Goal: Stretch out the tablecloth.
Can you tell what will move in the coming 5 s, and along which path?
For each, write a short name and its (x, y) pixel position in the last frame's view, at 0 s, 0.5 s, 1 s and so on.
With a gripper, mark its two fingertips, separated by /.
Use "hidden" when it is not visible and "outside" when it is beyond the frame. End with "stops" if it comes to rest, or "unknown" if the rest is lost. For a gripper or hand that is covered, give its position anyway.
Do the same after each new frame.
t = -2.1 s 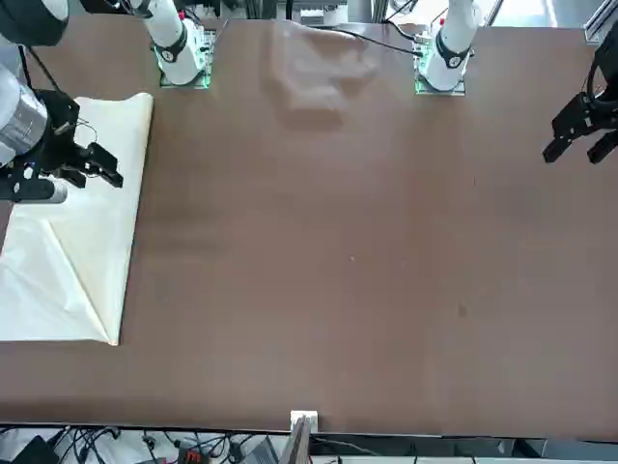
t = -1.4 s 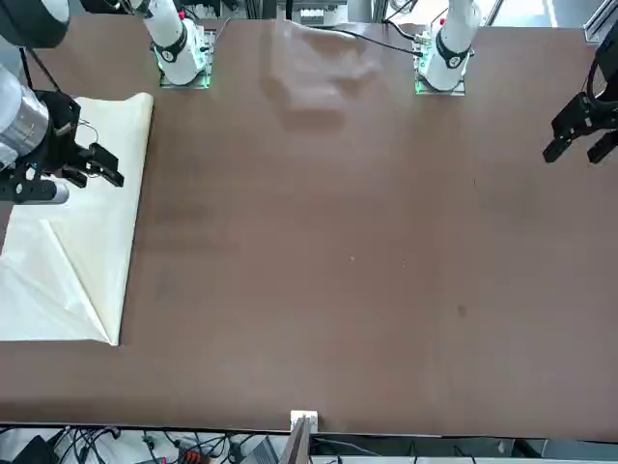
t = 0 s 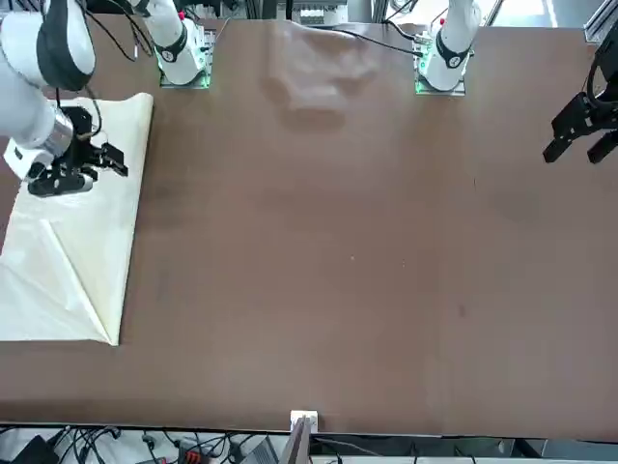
left gripper: (126, 174)/(95, 179) (105, 178)/(74, 188) (84, 182)/(54, 197) (68, 190)/(39, 209) (64, 207)/(38, 230) (60, 219)/(36, 243) (58, 218)/(35, 241) (57, 220)/(33, 243) (57, 225)/(37, 245) (56, 229)/(43, 244) (58, 233)/(47, 244)

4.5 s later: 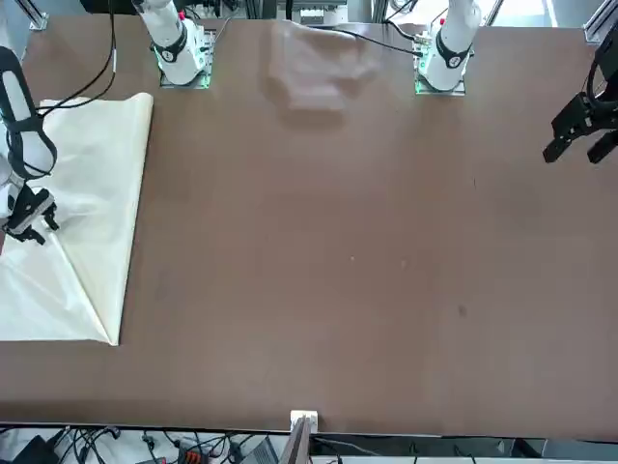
cream tablecloth: (74, 225) (74, 225) (74, 225) (75, 225) (75, 225) (76, 225) (76, 225) (79, 225) (85, 226) (92, 227) (98, 228)
left gripper: (56, 229)/(43, 244) (58, 233)/(47, 244) (59, 237)/(51, 244) (69, 240)/(63, 246) (88, 246)/(81, 251) (107, 252)/(101, 256) (125, 257)/(120, 261) (143, 265)/(138, 269) (161, 271)/(156, 275) (181, 275)/(176, 278) (198, 279)/(194, 283)

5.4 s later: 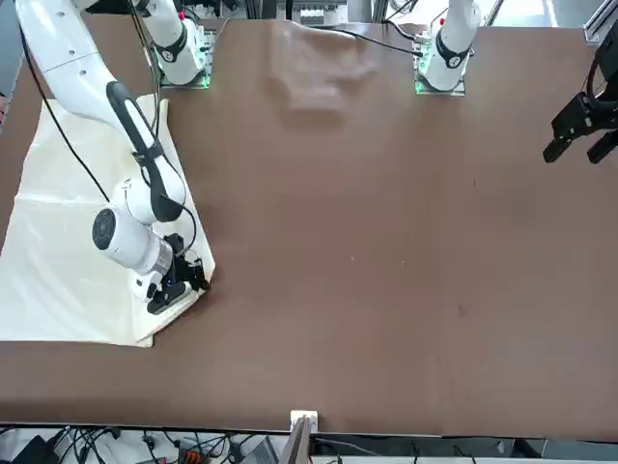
cream tablecloth: (102, 228) (108, 226) (116, 223) (122, 223) (126, 223) (131, 223) (136, 222) stops
left gripper: (209, 285)/(204, 289) (216, 293)/(212, 297) (224, 301)/(220, 304) (235, 306)/(231, 310) (243, 308)/(239, 312) (249, 314)/(245, 318) (251, 320)/(247, 323) (251, 322)/(247, 324) (250, 324)/(246, 327) (249, 327)/(246, 330) (248, 330)/(246, 333)

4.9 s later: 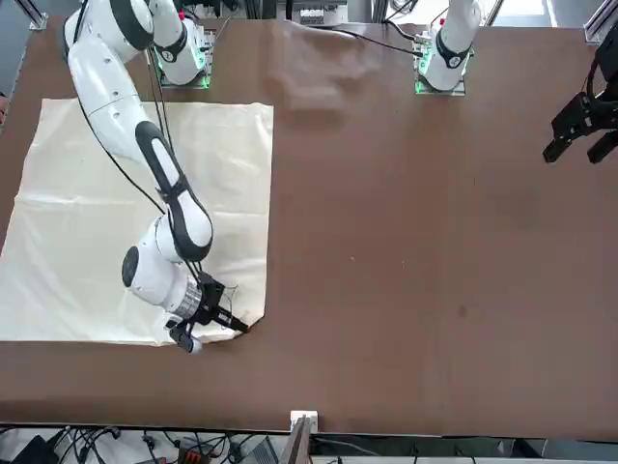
left gripper: (248, 329)/(245, 332) (248, 333)/(246, 336) (249, 334)/(247, 338) (236, 334)/(234, 337) (222, 303)/(220, 307) (209, 273)/(208, 277) (201, 255)/(200, 260) (194, 250)/(193, 255) (191, 247)/(190, 252) (193, 246)/(192, 250) (199, 246)/(198, 250)

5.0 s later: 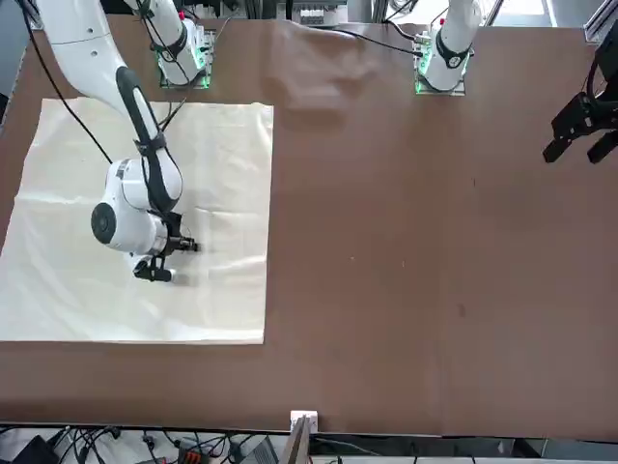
left gripper: (199, 246)/(198, 250) (205, 248)/(204, 253) (214, 251)/(213, 256) (225, 255)/(224, 260) (236, 259)/(235, 263) (246, 261)/(245, 266) (256, 263)/(255, 268) (262, 266)/(261, 272) (267, 273)/(265, 278) (244, 271)/(221, 275) (209, 265)/(179, 271)

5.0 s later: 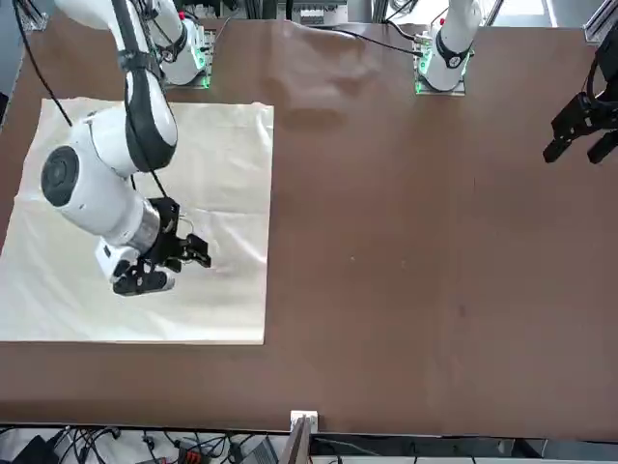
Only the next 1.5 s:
left gripper: (209, 265)/(179, 271) (160, 230)/(124, 235) (121, 204)/(82, 208) (93, 188)/(52, 190)

